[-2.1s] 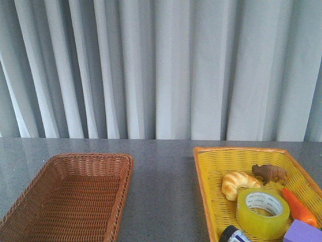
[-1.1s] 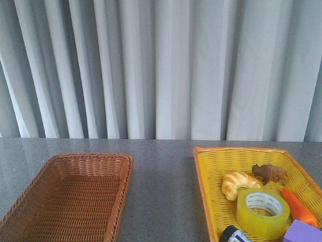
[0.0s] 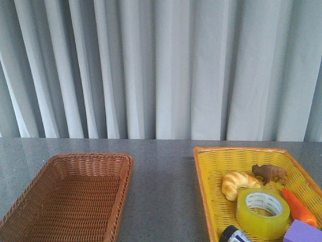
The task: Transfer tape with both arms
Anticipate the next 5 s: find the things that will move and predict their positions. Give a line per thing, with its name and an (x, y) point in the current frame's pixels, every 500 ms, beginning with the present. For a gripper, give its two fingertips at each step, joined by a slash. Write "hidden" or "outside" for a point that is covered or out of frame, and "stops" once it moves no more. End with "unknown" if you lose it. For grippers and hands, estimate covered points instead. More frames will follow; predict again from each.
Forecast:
yellow tape roll: (263, 213) (263, 213) (263, 213) (263, 213) (263, 213) (263, 213) (260, 198) (252, 162) (227, 157) (178, 197) (161, 219)
robot's right gripper: outside outside outside outside (320, 129)/outside (272, 186)/(294, 186) (270, 207)/(290, 208) (276, 199)/(283, 199) (223, 102)/(228, 102) (170, 182)/(175, 179) (171, 206)/(176, 203)

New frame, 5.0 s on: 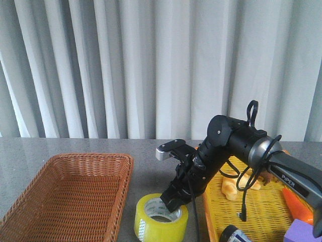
robot's left gripper: outside outside outside outside outside (2, 140)/(16, 145) (85, 136)/(103, 148) (98, 137)/(116, 146) (145, 152)/(154, 163) (155, 190)/(162, 201) (149, 196)/(155, 208)
robot's right gripper: (171, 206)/(176, 203) (168, 206)/(178, 201) (179, 152)/(189, 147) (271, 67)/(271, 67) outside outside outside stops

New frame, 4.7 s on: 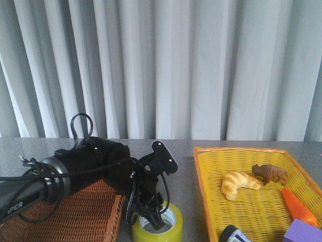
yellow tape roll: (157, 224) (157, 224) (156, 224) (156, 213) (98, 149) (73, 198) (76, 205) (77, 210) (77, 215) stops
robot's left gripper: (152, 197)/(159, 209) (145, 198)/(152, 209) (145, 208)/(152, 218) (146, 202)/(151, 208) (96, 120)/(102, 126) (59, 184)/(65, 187) (63, 192)/(69, 195) (61, 198)/(67, 201) (59, 194)/(70, 199) (44, 152)/(54, 155) (9, 127)/(9, 127)

